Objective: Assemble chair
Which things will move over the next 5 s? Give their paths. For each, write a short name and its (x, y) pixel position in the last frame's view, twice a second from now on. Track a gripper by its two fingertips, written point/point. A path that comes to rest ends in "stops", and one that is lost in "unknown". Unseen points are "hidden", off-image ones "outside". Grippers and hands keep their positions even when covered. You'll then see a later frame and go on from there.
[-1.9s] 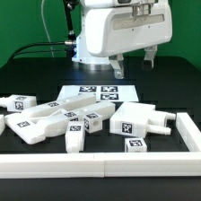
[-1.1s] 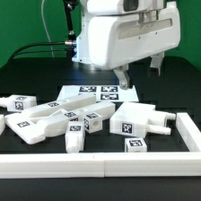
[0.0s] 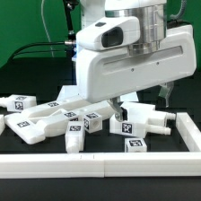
white cube chair nut: (136, 147) (136, 147) (138, 147) (135, 128) (128, 95) (122, 86) (111, 82) (107, 89) (107, 97) (109, 99) (109, 99)
gripper: (126, 119)/(158, 108) (110, 141)/(147, 132) (118, 151)/(154, 142) (128, 147)/(144, 143) (117, 82)/(132, 79) (114, 83)/(128, 81) (101, 79)/(114, 77) (99, 89)/(110, 88) (100, 94)/(112, 93) (102, 90)/(127, 87) (109, 84)/(138, 79)

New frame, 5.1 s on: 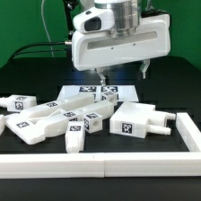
white chair seat with two pegs: (138, 119) (138, 119) (138, 119) (138, 119) (137, 119) (137, 120) (136, 120) (137, 114) (140, 111) (142, 112) (148, 113)
gripper: (109, 84)/(138, 79) (137, 105)/(162, 98) (144, 108)/(165, 100) (164, 116)/(179, 106) (161, 126)/(170, 114) (160, 126)/(168, 117) (161, 124)/(166, 117) (153, 119)/(166, 114) (151, 118)/(165, 114) (147, 120)/(163, 116) (140, 121)/(159, 119)

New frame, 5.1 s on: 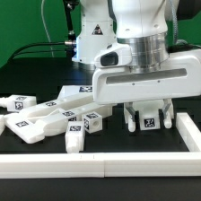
white chair seat with two pegs: (149, 113) (149, 112) (151, 111) (153, 109) (152, 108) (151, 107) (152, 110) stops
gripper: (140, 121)/(159, 119) (139, 120)/(158, 119) (146, 117)/(165, 116) (143, 116)/(162, 116) (137, 112)/(155, 112) (136, 112)/(161, 112) (130, 105)/(162, 105) (129, 98)/(161, 98) (115, 97)/(147, 98) (112, 97)/(143, 100) (112, 103)/(142, 107)

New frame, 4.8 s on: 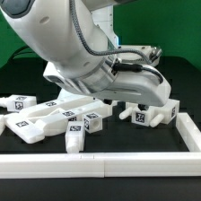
gripper: (112, 103)/(142, 107) (112, 104)/(138, 110) (111, 108)/(135, 114) (109, 112)/(131, 120) (114, 112)/(135, 121) (119, 113)/(131, 119) (124, 113)/(124, 113) (120, 79)/(120, 79) (125, 84)/(125, 84) (118, 100)/(138, 100) (115, 107)/(145, 111)

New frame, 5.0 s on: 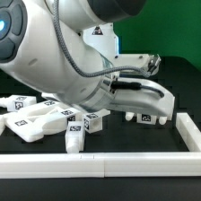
white chair seat with two pegs: (150, 108) (150, 108) (150, 108) (150, 108) (150, 108) (159, 99) (150, 69) (138, 74) (147, 81) (145, 90) (149, 98)
gripper: (115, 107)/(145, 111) (117, 109)/(146, 114) (117, 114)/(145, 121) (118, 111)/(143, 120) (123, 112)/(137, 117) (127, 106)/(131, 107) (115, 67)/(120, 67) (114, 68)/(119, 68) (123, 54)/(130, 54) (118, 62)/(126, 62) (121, 69)/(129, 68)

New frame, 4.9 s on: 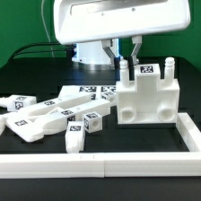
white chair seat with two pegs: (148, 95) (155, 106) (162, 117) (167, 127) (164, 133) stops
gripper: (121, 67)/(128, 67) (137, 81)/(144, 80) (140, 87)/(147, 87) (145, 98)/(152, 98) (138, 102)/(146, 101) (128, 102)/(162, 100) (122, 109)/(167, 106) (126, 117)/(170, 116) (117, 128)/(161, 127) (113, 143)/(156, 145) (121, 142)/(147, 143)

